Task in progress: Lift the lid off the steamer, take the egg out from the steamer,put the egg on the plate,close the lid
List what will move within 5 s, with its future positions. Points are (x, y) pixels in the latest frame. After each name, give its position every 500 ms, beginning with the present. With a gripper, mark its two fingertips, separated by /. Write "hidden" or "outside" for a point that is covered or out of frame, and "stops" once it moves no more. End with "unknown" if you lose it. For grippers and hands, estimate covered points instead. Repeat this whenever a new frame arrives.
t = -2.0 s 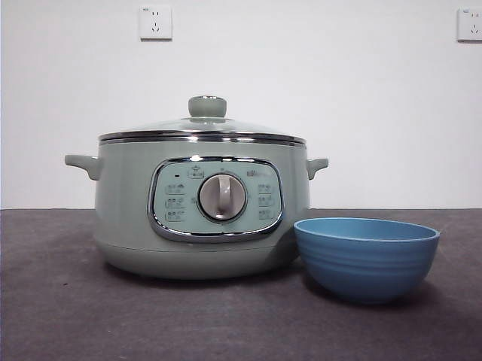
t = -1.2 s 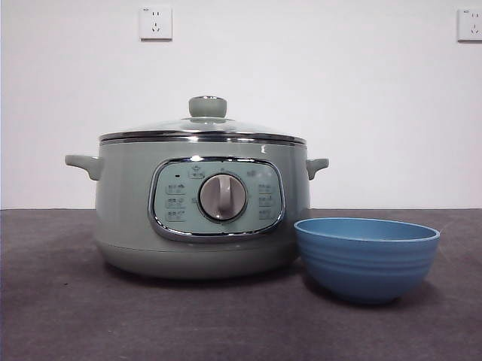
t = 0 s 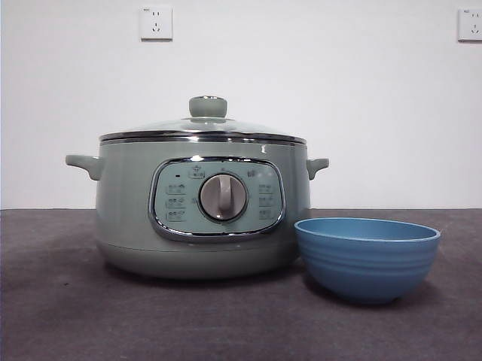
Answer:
glass lid with green knob: (203, 126) (203, 126) (203, 126) (203, 126) (203, 126) (203, 126) (198, 106) (182, 47) hidden hidden hidden
left gripper: outside outside (154, 11)/(196, 0) (187, 63)/(227, 47) (197, 107)/(235, 96) (197, 118)/(228, 114) (191, 95)/(224, 90) (170, 24)/(208, 17) outside outside outside
right gripper: outside outside outside outside outside outside outside outside (319, 72)/(338, 79) (205, 150)/(262, 164) (179, 197)/(224, 207)

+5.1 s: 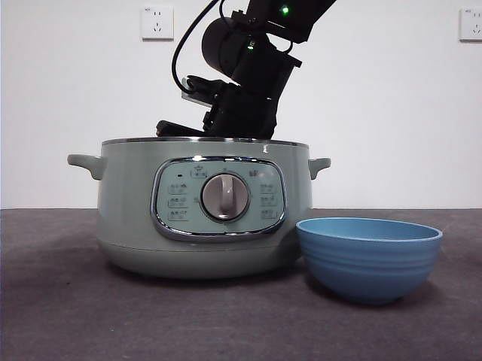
glass lid with green knob: hidden hidden hidden hidden hidden hidden (148, 31) (168, 61) (203, 116) (204, 126) (203, 126)
brown egg: hidden (219, 91) (360, 45) (370, 191) (367, 255) hidden hidden hidden hidden hidden hidden
left gripper: outside outside outside outside outside outside outside outside (197, 111)/(232, 108) (194, 117)/(229, 114) (189, 117)/(232, 113)
right gripper: (179, 205)/(218, 214) (196, 94)/(233, 105) (334, 53)/(373, 65) (340, 202)/(380, 203) (339, 263)/(379, 265) (330, 261)/(375, 265) (386, 112)/(408, 116) outside outside outside outside

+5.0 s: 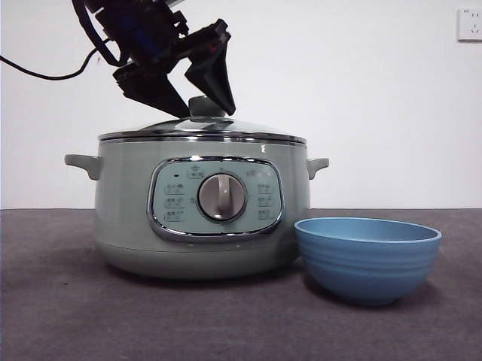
left gripper: (188, 117)/(232, 113) (166, 40)/(219, 17) outside outside outside outside outside outside outside outside outside

